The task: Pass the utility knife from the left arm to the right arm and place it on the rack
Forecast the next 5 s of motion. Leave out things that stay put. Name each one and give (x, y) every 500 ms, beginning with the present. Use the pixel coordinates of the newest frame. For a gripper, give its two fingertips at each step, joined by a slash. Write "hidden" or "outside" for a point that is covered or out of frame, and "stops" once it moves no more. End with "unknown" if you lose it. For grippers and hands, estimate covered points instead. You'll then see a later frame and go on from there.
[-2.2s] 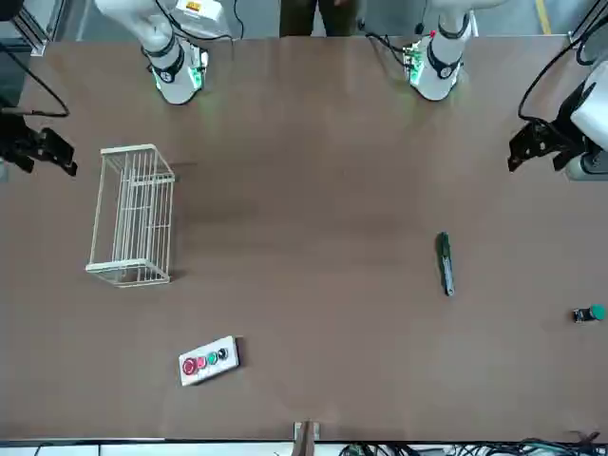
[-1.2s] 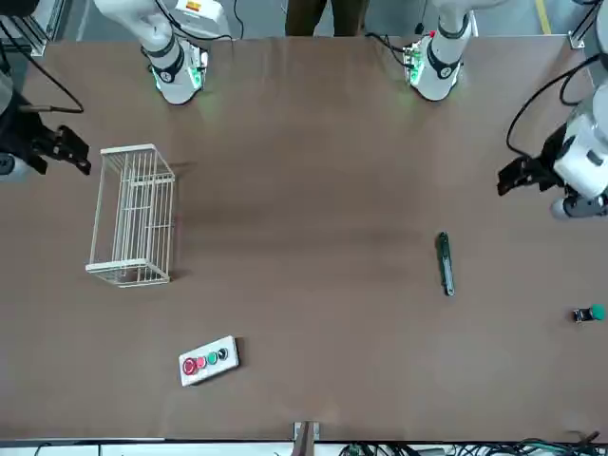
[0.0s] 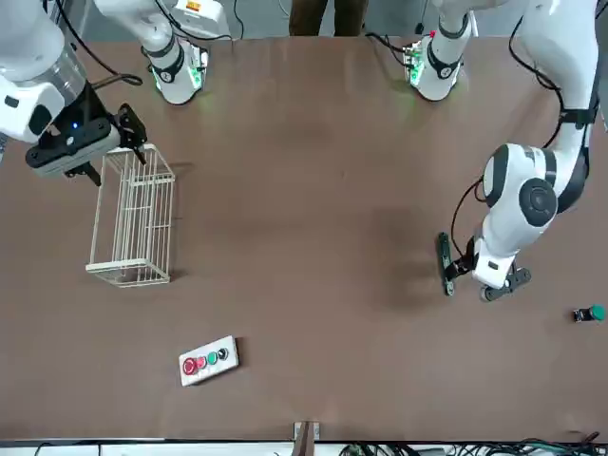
green utility knife: (446, 264) (446, 264) (446, 264) (446, 264) (447, 264) (447, 264) (447, 264) (447, 266) (448, 266) (426, 254) (383, 230)
left gripper: (144, 162)/(99, 184) (146, 168)/(102, 198) (150, 171)/(109, 202) (168, 167)/(132, 204) (189, 167)/(165, 211) (204, 169)/(189, 217) (210, 165)/(196, 217) (215, 161)/(201, 213) (218, 164)/(204, 218) (232, 169)/(218, 221) (266, 157)/(252, 207)
right gripper: (447, 278)/(472, 276) (435, 279)/(460, 276) (435, 278)/(458, 276) (439, 277)/(456, 275) (444, 276)/(454, 275) (444, 276)/(454, 275) (444, 276)/(454, 274) (445, 278)/(455, 274) (448, 281)/(457, 275) (429, 271)/(437, 263) (387, 246)/(395, 237)

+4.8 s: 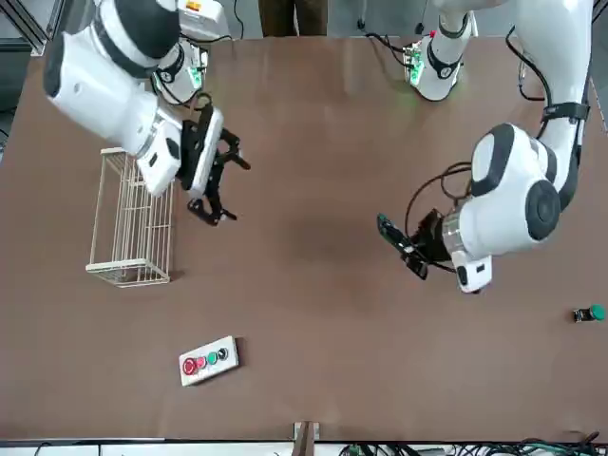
green utility knife: (402, 243) (355, 210) (337, 194) (327, 185) stops
left gripper: (249, 168)/(236, 219) (293, 140)/(275, 189) (316, 129)/(297, 175) (327, 141)/(308, 184) (327, 153)/(308, 195) (326, 157)/(309, 193) (322, 165)/(312, 188) (320, 170)/(314, 184) (320, 172)/(315, 183) (319, 174)/(314, 184) (315, 175)/(310, 184)
right gripper: (406, 259)/(413, 251) (360, 225)/(368, 216) (342, 209)/(350, 199) (333, 200)/(341, 191) (332, 199)/(339, 190) (332, 199)/(339, 189) (332, 199)/(339, 189) (332, 199)/(340, 189) (333, 200)/(340, 186) (333, 206)/(342, 174) (350, 216)/(361, 171)

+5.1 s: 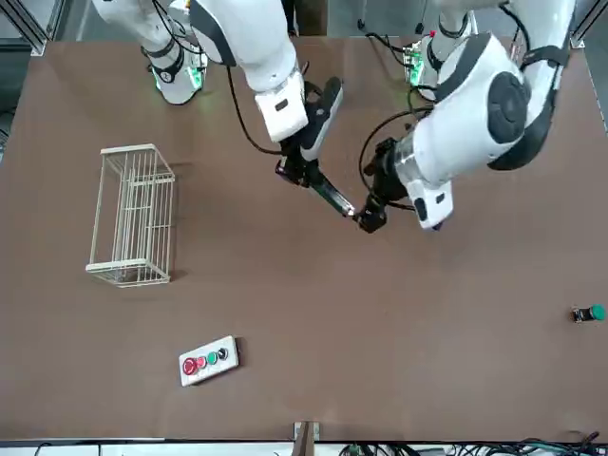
green utility knife: (325, 189) (254, 197) (209, 204) (164, 211) (120, 218) (121, 219) (123, 221) (126, 223) (129, 224) stops
left gripper: (314, 175)/(309, 184) (247, 175)/(238, 181) (205, 183)/(196, 189) (162, 191)/(154, 196) (120, 199)/(112, 203) (123, 199)/(115, 203) (126, 199)/(118, 203) (131, 200)/(122, 203) (136, 202)/(127, 205) (133, 199)/(118, 202) (118, 190)/(93, 194)
right gripper: (354, 219)/(366, 171) (431, 221)/(446, 176) (466, 207)/(489, 173) (501, 192)/(533, 170) (536, 178)/(577, 167) (527, 161)/(571, 152) (526, 146)/(572, 141) (530, 148)/(574, 145) (527, 151)/(571, 148) stops

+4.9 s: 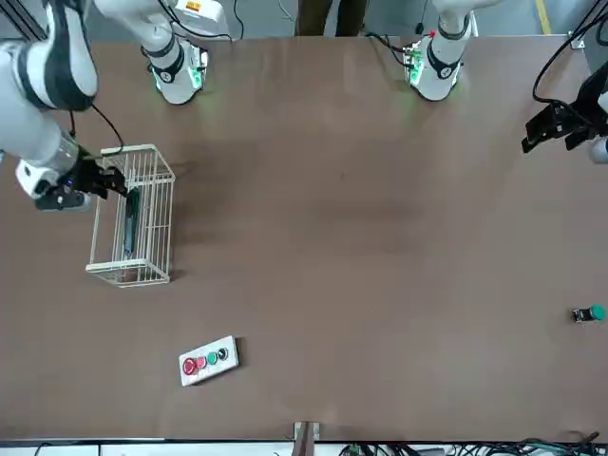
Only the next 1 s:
left gripper: (127, 194)/(105, 198) (79, 175)/(41, 180) (57, 175)/(15, 179)

